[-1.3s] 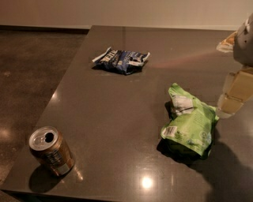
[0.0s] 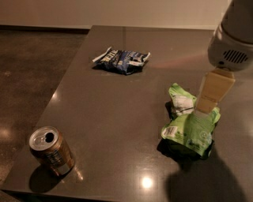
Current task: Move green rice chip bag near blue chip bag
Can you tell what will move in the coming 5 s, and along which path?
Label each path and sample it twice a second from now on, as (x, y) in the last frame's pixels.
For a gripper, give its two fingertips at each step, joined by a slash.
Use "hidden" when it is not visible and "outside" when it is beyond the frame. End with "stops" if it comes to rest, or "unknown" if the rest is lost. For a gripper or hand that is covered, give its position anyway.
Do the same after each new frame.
green rice chip bag: (191, 123) (191, 123) (191, 123) (191, 123) (191, 123) (191, 123) (191, 123) (190, 124) (187, 120) (184, 106) (181, 92)
robot gripper: (200, 115)/(217, 60) (181, 117)/(218, 71) (168, 118)/(219, 80) (159, 118)/(220, 90) (154, 120)/(219, 101) (155, 121)/(220, 106) (161, 124)/(216, 112) (169, 122)/(209, 113) (173, 117)/(196, 108) (172, 102)/(192, 94) (171, 87)/(187, 80)

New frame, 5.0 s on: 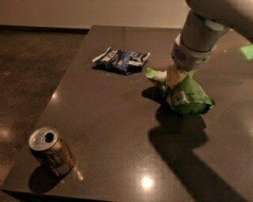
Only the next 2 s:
green rice chip bag: (181, 92) (177, 81) (172, 73) (168, 70) (164, 66)
robot gripper: (171, 87)/(187, 80) (167, 78)/(181, 72) (164, 71)/(177, 65) (161, 67)/(173, 62) (158, 64)/(170, 59)

